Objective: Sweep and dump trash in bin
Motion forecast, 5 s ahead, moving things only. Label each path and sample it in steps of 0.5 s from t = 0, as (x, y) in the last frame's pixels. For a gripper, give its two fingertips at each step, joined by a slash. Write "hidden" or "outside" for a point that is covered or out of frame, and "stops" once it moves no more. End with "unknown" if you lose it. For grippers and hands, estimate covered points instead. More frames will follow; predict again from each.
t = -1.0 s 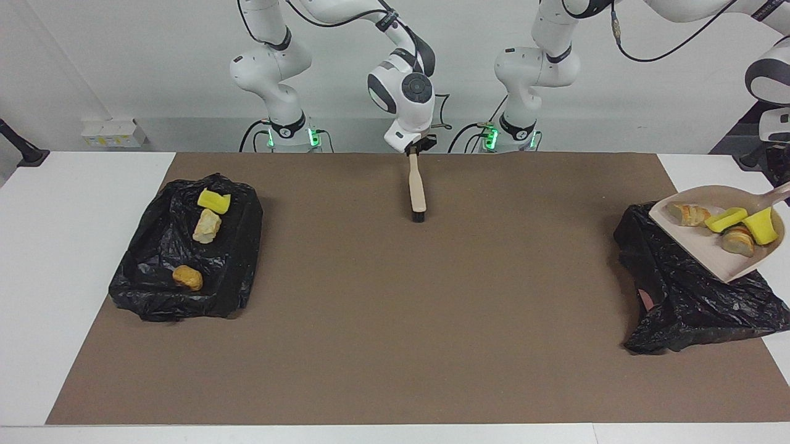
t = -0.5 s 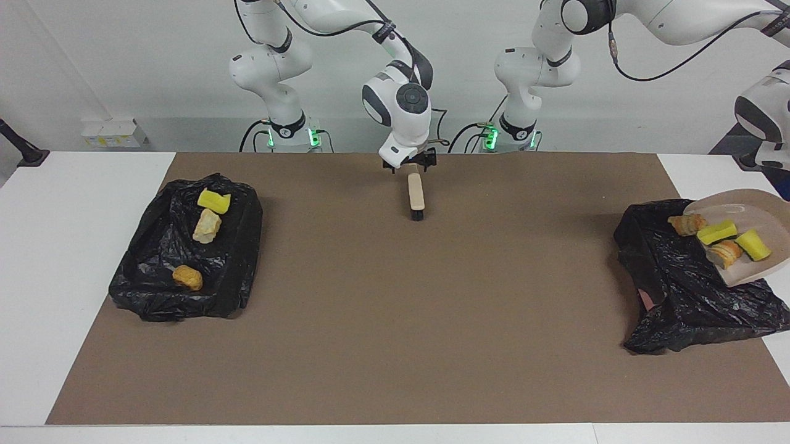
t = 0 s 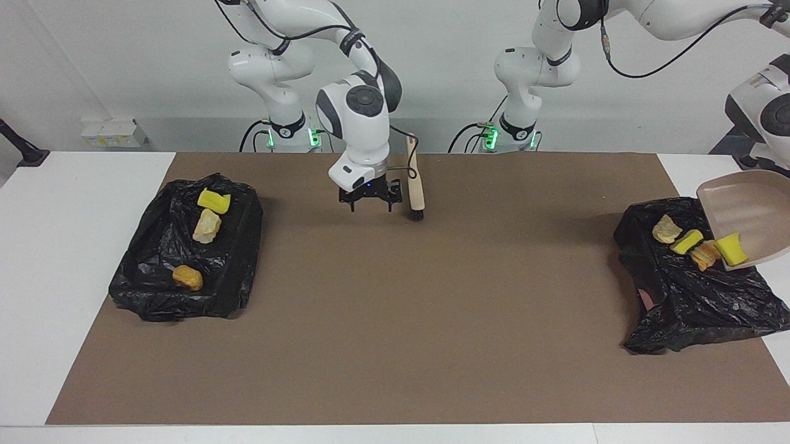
beige dustpan: (753, 216) (768, 200) (711, 222) (604, 260) (532, 287) (482, 291) (441, 292) (429, 291) stops
robot's left gripper: outside outside (787, 176)/outside (657, 213)/(667, 222) (562, 232)/(573, 238) (481, 239)/(493, 242) (439, 239)/(450, 241) (423, 242)/(434, 243) (423, 237)/(453, 238) (478, 225)/(516, 225) (550, 202)/(592, 205)
robot's right gripper: (356, 209)/(389, 209) (260, 217)/(300, 218) (190, 166)/(234, 170) (182, 139)/(224, 142) (177, 139)/(221, 141) stops

